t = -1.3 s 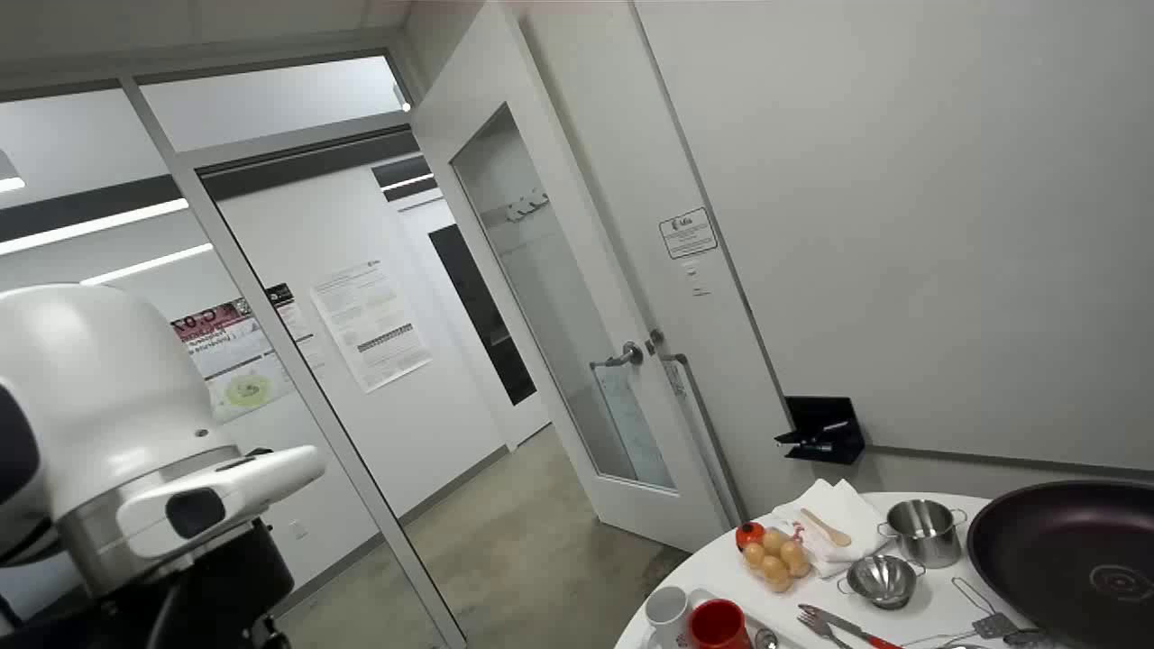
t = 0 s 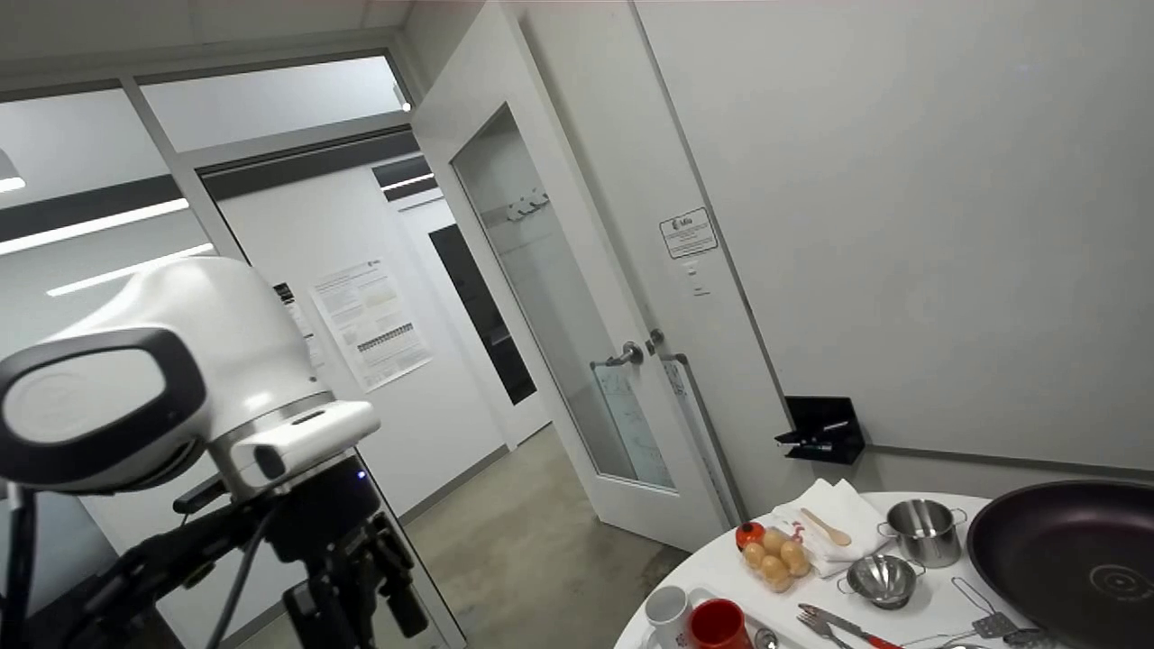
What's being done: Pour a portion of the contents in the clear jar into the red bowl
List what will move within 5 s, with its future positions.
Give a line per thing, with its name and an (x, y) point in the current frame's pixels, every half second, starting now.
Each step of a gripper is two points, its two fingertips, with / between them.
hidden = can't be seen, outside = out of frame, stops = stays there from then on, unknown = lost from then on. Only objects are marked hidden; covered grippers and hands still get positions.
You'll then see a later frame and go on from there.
gripper: outside/(427, 632) outside/(559, 590) (554, 646)/(582, 585) outside/(598, 591) (611, 642)/(663, 593) (632, 593)/(685, 559) (640, 596)/(693, 563) outside/(747, 628) outside outside (698, 646)/(751, 617)

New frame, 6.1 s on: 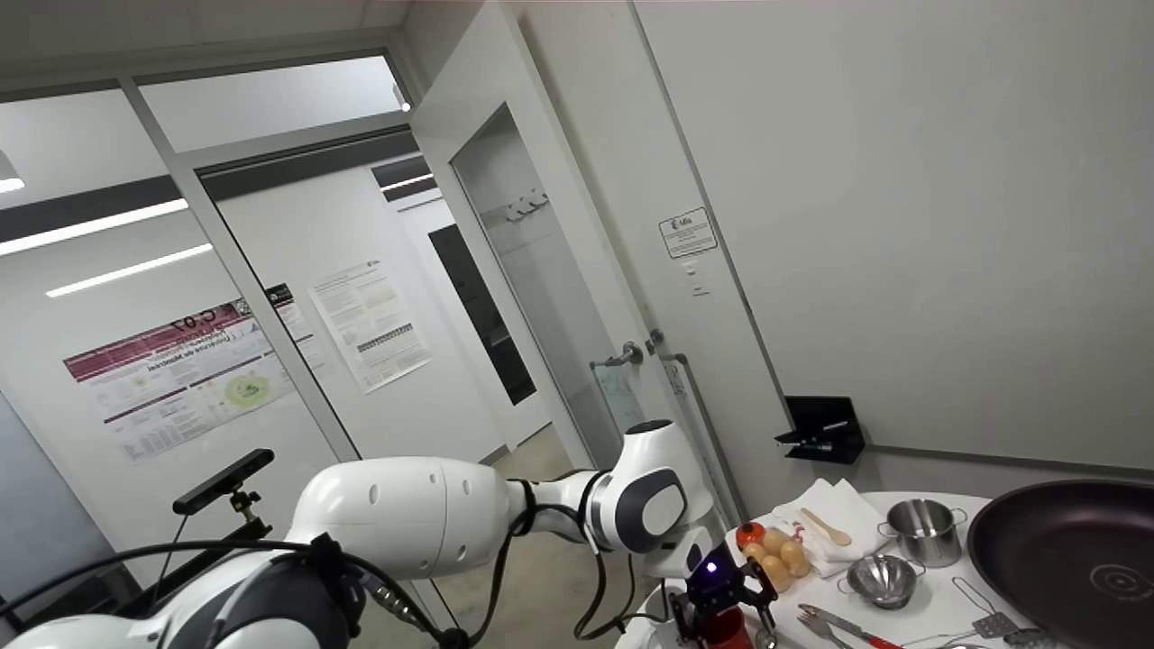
clear plastic jar: hidden hidden hidden hidden hidden hidden hidden (638, 642) (614, 646) hidden hidden
gripper: outside/(768, 631) outside outside outside outside outside (700, 635)/(716, 626) (641, 637)/(657, 628) (591, 645)/(607, 634) outside outside

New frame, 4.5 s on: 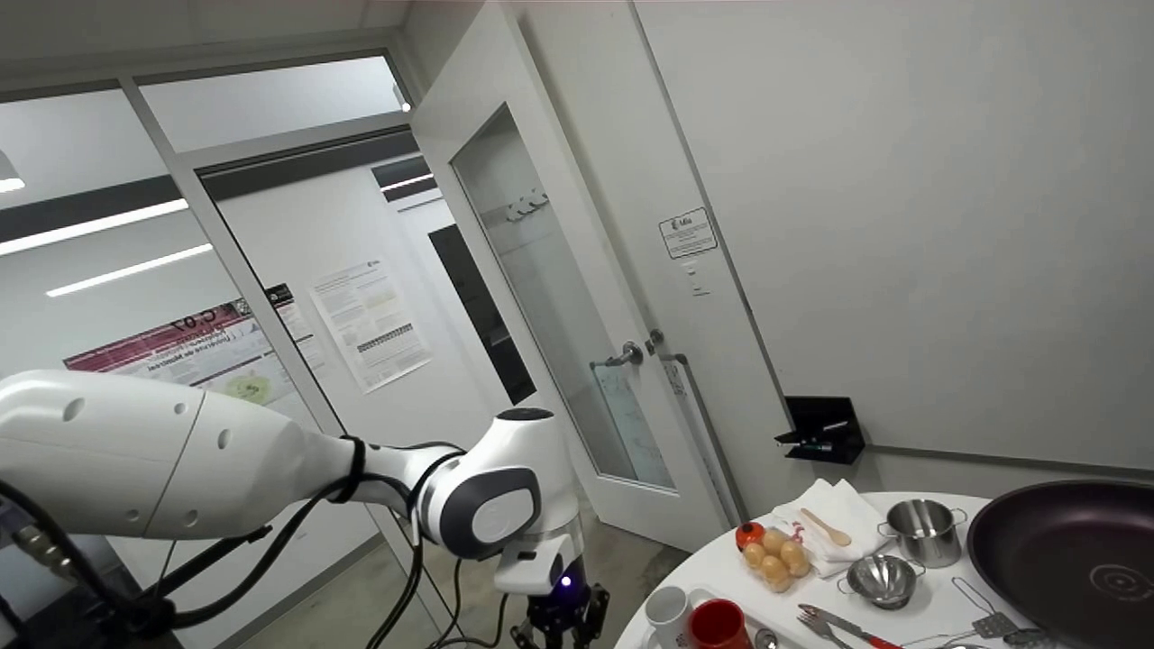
clear plastic jar: hidden hidden hidden hidden hidden hidden hidden hidden (607, 646) (591, 638) (557, 626)
gripper: outside outside outside outside/(510, 639) (473, 641)/(487, 626) (465, 639)/(480, 625) (459, 640)/(475, 626) (526, 645)/(540, 632) (591, 632)/(603, 621) (590, 619)/(603, 609) (553, 608)/(565, 599)

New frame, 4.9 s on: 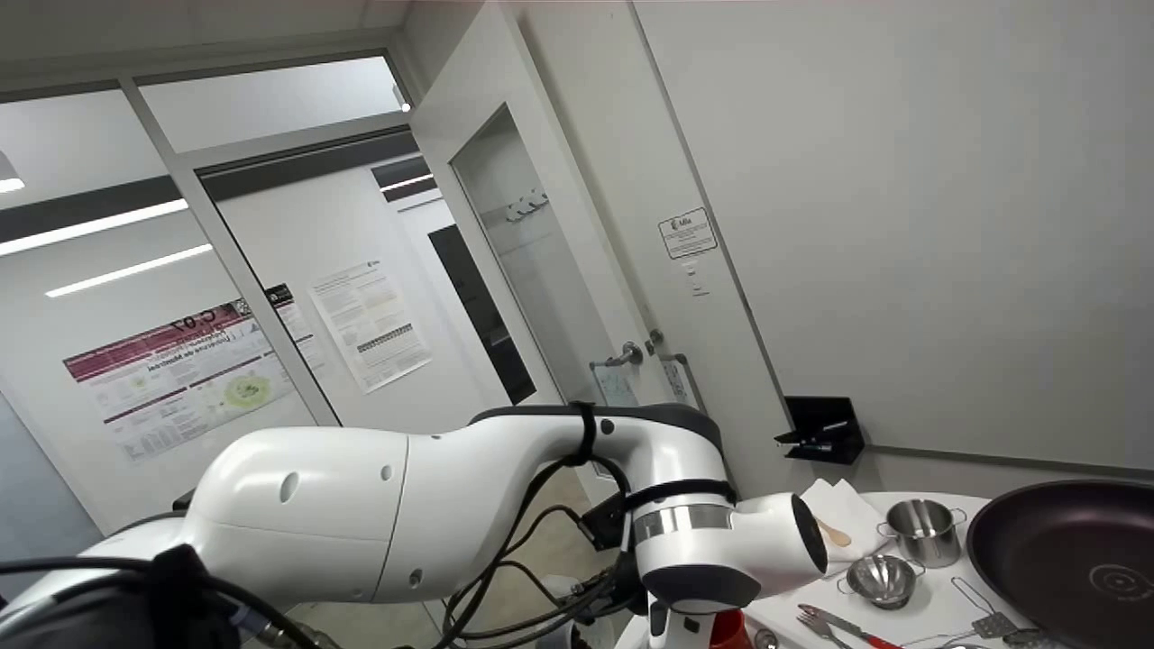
clear plastic jar: (561, 631) (546, 612) (534, 595) (533, 592) (531, 605) (520, 636) (505, 635) (501, 635) (497, 631) (495, 625) (494, 620)
gripper: (561, 611)/(573, 601) (541, 594)/(552, 585) (534, 570)/(546, 560) (533, 562)/(545, 553) (535, 580)/(548, 570) (528, 629)/(542, 616) (516, 628)/(530, 614) (514, 630)/(527, 616) (508, 627)/(522, 614) (502, 620)/(515, 606) (499, 607)/(512, 593)

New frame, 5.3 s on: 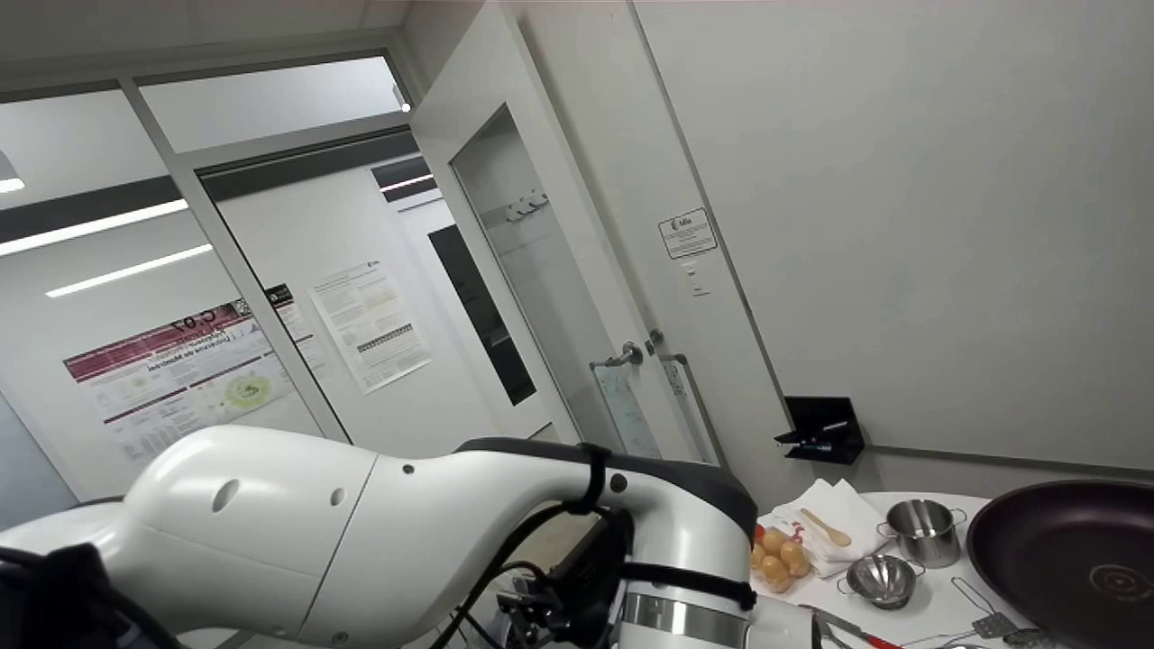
clear plastic jar: (494, 618) (496, 618) hidden hidden hidden hidden hidden hidden (728, 647) hidden hidden
gripper: (498, 605)/(512, 591) (500, 610)/(513, 596) outside outside outside outside outside/(675, 639) outside outside/(725, 639) outside outside

